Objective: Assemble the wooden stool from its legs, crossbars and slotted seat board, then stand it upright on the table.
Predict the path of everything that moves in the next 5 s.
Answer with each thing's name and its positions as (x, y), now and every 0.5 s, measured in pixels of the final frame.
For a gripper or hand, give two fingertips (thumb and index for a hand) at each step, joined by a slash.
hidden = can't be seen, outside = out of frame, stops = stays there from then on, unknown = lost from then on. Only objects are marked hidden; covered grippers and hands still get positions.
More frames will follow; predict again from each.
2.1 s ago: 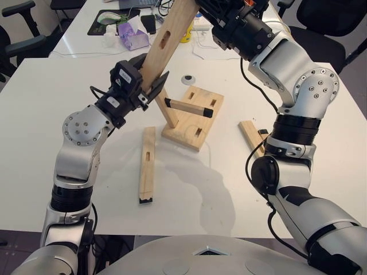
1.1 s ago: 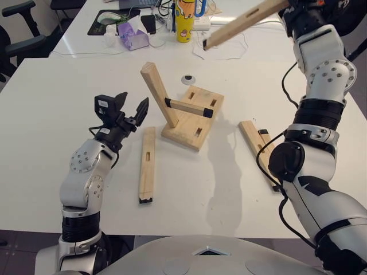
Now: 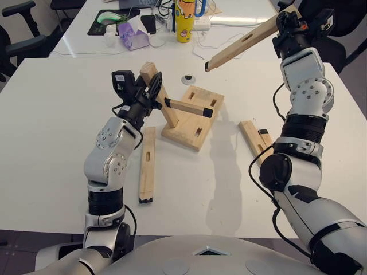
slotted wooden seat board: (193, 117) (191, 110) (175, 98) stops
wooden stool leg: (160, 95) (157, 84) (150, 82) (150, 82) (150, 82) (149, 82) (147, 83) (148, 82) (149, 82) stops
black-tipped wooden crossbar: (189, 108) (186, 92) (178, 87) (178, 87) (178, 87) (176, 86) (174, 82) (174, 80) (175, 80) stops
wooden stool leg: (252, 39) (250, 42) (229, 69) (222, 78) (218, 78) (212, 75) (204, 73) stops
left gripper: (143, 74)/(161, 72) (141, 62)/(154, 59) (138, 62)/(149, 61) (138, 63)/(149, 61) (138, 63)/(149, 61) (135, 63)/(146, 61) (132, 65)/(143, 62) (134, 64)/(144, 61) (136, 63)/(147, 61) (138, 62)/(149, 60) (139, 60)/(150, 58)
right gripper: (282, 14)/(293, 11) (278, 18)/(290, 15) (249, 46)/(260, 46) (240, 55)/(250, 56) (233, 55)/(245, 58) (222, 53)/(234, 56) (209, 50)/(221, 53) (207, 48)/(219, 52) (209, 49)/(222, 52) stops

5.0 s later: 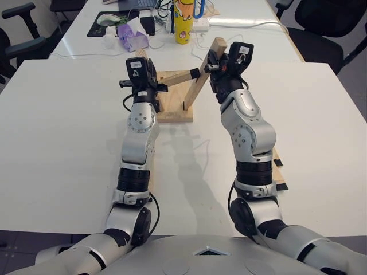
slotted wooden seat board: (173, 97) (171, 98) (170, 98) (170, 98) (165, 98) (161, 100) (158, 100) (158, 100) (163, 102) stops
wooden stool leg: (150, 80) (148, 81) (145, 82) (143, 83) (134, 85) (126, 88) (126, 89) (126, 89) (131, 88) (132, 87) (130, 85)
black-tipped wooden crossbar: (177, 78) (174, 79) (171, 80) (169, 79) (159, 79) (151, 80) (149, 81) (149, 81) (157, 82) (158, 81) (156, 79)
wooden stool leg: (205, 73) (207, 75) (202, 74) (200, 74) (192, 72) (183, 70) (178, 69) (181, 70) (184, 73) stops
left gripper: (139, 60)/(150, 58) (136, 61)/(147, 59) (132, 63)/(143, 61) (128, 66)/(139, 62) (118, 70)/(128, 65) (108, 75)/(118, 69) (108, 77)/(118, 71) (108, 77)/(118, 71) (115, 74)/(125, 70) (116, 73)/(125, 67) (113, 70)/(122, 65)
right gripper: (211, 50)/(224, 54) (217, 53)/(230, 57) (209, 53)/(222, 56) (206, 52)/(218, 56) (197, 50)/(209, 52) (185, 49)/(197, 50) (178, 47)/(191, 49) (183, 46)/(195, 49) (186, 47)/(198, 50) (189, 46)/(201, 49) (185, 48)/(197, 51)

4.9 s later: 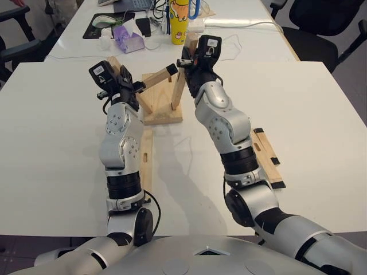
slotted wooden seat board: (162, 99) (159, 100) (156, 100) (162, 98) (170, 98) (172, 98) (172, 99) (172, 100) stops
wooden stool leg: (130, 85) (128, 86) (125, 87) (127, 85) (137, 83) (141, 82) (145, 82) (145, 84) (144, 87) stops
black-tipped wooden crossbar: (156, 78) (153, 80) (151, 80) (153, 76) (165, 77) (169, 78) (173, 80) (173, 81) (173, 82) stops
wooden stool leg: (184, 71) (183, 75) (181, 77) (181, 68) (194, 71) (198, 74) (200, 77) stops
left gripper: (113, 70)/(123, 65) (110, 71)/(120, 66) (108, 72)/(118, 66) (108, 71)/(118, 66) (121, 68)/(131, 63) (124, 60)/(137, 57) (126, 51)/(142, 51) (140, 42)/(156, 42) (161, 32)/(175, 31) (166, 42)/(174, 41) (172, 66)/(179, 70)
right gripper: (185, 48)/(197, 50) (184, 55)/(196, 57) (183, 58)/(195, 61) (167, 105)/(181, 103) (174, 101)/(190, 100) (180, 96)/(197, 95) (186, 92)/(203, 91) (188, 91)/(203, 90) (188, 92)/(201, 91) (189, 92)/(200, 92) (188, 94)/(199, 94)
hand on the left: (25, 3)/(21, 7) (31, 36)/(27, 40) (42, 47)/(42, 56) (57, 40)/(55, 50) (56, 40)/(54, 50) (54, 41)/(52, 51) (52, 41)/(51, 52) (49, 42)/(49, 53) (47, 43)/(46, 55) (45, 44)/(43, 57) (44, 44)/(41, 57)
hand on the right: outside outside outside (60, 4)/(67, 6) (60, 5)/(67, 8) (64, 9)/(72, 10) (70, 14)/(77, 12) (69, 18)/(75, 17) (66, 21)/(70, 23) (64, 23)/(68, 26) (68, 21)/(71, 23)

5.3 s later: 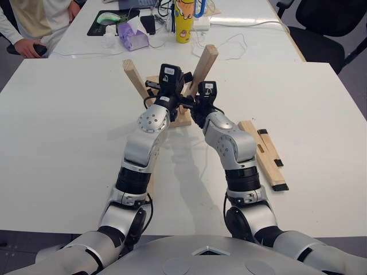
slotted wooden seat board: (170, 101) (174, 102) (178, 103) (178, 104) (175, 104) (174, 104) (173, 105) (170, 106) stops
wooden stool leg: (143, 88) (144, 88) (144, 88) (143, 86) (142, 84) (140, 84) (138, 84) (135, 86) stops
black-tipped wooden crossbar: (170, 85) (172, 83) (173, 80) (172, 82) (170, 85) (169, 85) (167, 85) (165, 89) (163, 93) stops
wooden stool leg: (199, 78) (201, 76) (202, 73) (201, 78) (198, 87) (197, 86) (195, 87) (193, 90) stops
left gripper: (176, 79)/(181, 85) (173, 73)/(178, 79) (170, 67)/(175, 72) (167, 63)/(172, 69) (164, 62)/(169, 68) (166, 62)/(170, 68) (166, 63)/(171, 69) (166, 56)/(173, 58) (170, 65)/(176, 67) (173, 79)/(178, 82) (173, 86)/(179, 89)
right gripper: (188, 96)/(199, 95) (191, 96)/(202, 95) (194, 97)/(205, 94) (199, 96)/(210, 88) (206, 87)/(217, 73) (202, 76)/(212, 62) (193, 78)/(204, 65) (191, 82)/(201, 69) stops

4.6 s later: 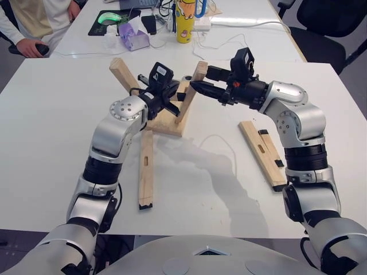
slotted wooden seat board: (170, 107) (170, 107) (170, 106) (170, 105) (171, 106) (183, 107) (192, 108) (194, 108) (196, 108) (196, 107) (193, 106)
wooden stool leg: (134, 87) (135, 86) (135, 85) (135, 85) (135, 85) (152, 88) (165, 90) (169, 91) (178, 93) (176, 91) (167, 87)
black-tipped wooden crossbar: (163, 96) (164, 95) (164, 95) (163, 94) (164, 94) (182, 96) (195, 98) (199, 98) (206, 97) (204, 96) (196, 95)
wooden stool leg: (192, 92) (193, 92) (193, 91) (193, 91) (193, 91) (213, 92) (227, 93) (230, 92) (238, 88) (235, 88) (226, 89)
left gripper: (173, 80)/(178, 83) (174, 87)/(179, 91) (162, 65)/(169, 67) (109, 12)/(120, 12) (78, 49)/(87, 49) (125, 86)/(130, 88) (135, 90)/(140, 92) (121, 95)/(126, 96) (148, 108)/(153, 110) (134, 99)/(139, 100) (160, 100)/(165, 101)
right gripper: (190, 84)/(200, 71) (191, 84)/(201, 71) (191, 83)/(201, 71) (191, 87)/(202, 74) (197, 105)/(206, 92) (216, 106)/(223, 98) (252, 96)/(259, 93) (273, 95)/(281, 94) (237, 110)/(249, 108) (257, 102)/(265, 99) (249, 71)/(258, 68)
hand on the right: (70, 18)/(73, 20) (74, 17)/(77, 18) (75, 17)/(78, 17) (72, 18)/(75, 19) (76, 15)/(79, 15) (77, 14)/(80, 14) (75, 14)/(78, 15) (73, 16)/(76, 17) (74, 15)/(77, 15) (73, 16)/(76, 17) (75, 13)/(78, 14)

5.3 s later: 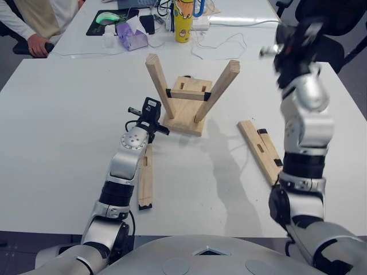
slotted wooden seat board: (188, 106) (189, 106) (188, 105) (187, 105) (194, 102) (198, 101) (198, 101) (195, 103) (186, 108) (178, 112) (178, 112)
wooden stool leg: (161, 85) (163, 85) (162, 86) (161, 87) (166, 78) (170, 73) (169, 73) (164, 76) (151, 84) (140, 90) (140, 90)
black-tipped wooden crossbar: (189, 95) (191, 96) (190, 96) (189, 96) (192, 90) (193, 87) (193, 87) (185, 85) (166, 82) (150, 80) (150, 80)
wooden stool leg: (218, 91) (220, 92) (219, 91) (218, 89) (219, 88) (219, 87) (219, 87) (207, 82) (176, 70) (151, 60) (151, 60)
left gripper: (153, 104)/(158, 105) (152, 100)/(157, 102) (148, 97)/(154, 98) (144, 93)/(150, 95) (141, 90)/(147, 91) (133, 79)/(139, 80) (125, 61)/(131, 62) (123, 66)/(130, 66) (122, 92)/(128, 94) (123, 114)/(128, 116) (128, 116)/(134, 119)
right gripper: (281, 28)/(292, 25) (208, 41)/(216, 38) (209, 33)/(216, 30) (215, 23)/(222, 21) (252, 18)/(259, 15) (260, 36)/(266, 34) (233, 74)/(239, 72) (226, 86)/(232, 83) (221, 95)/(226, 92) (213, 104)/(219, 101) (201, 112)/(206, 108)
hand on the left: (50, 42)/(46, 56) (52, 43)/(54, 53) (47, 44)/(49, 55) (41, 45)/(43, 57) (38, 45)/(40, 56) (42, 44)/(43, 55) (51, 42)/(49, 54) (50, 42)/(49, 54) (44, 43)/(45, 55) (41, 44)/(44, 54) (45, 45)/(49, 52)
hand on the right: (79, 6)/(82, 7) outside outside (71, 20)/(74, 20) (69, 20)/(73, 20) (72, 17)/(75, 16) (79, 9)/(81, 10) (78, 9)/(81, 10) (72, 16)/(76, 16) (70, 20)/(73, 20) (77, 13)/(80, 12)

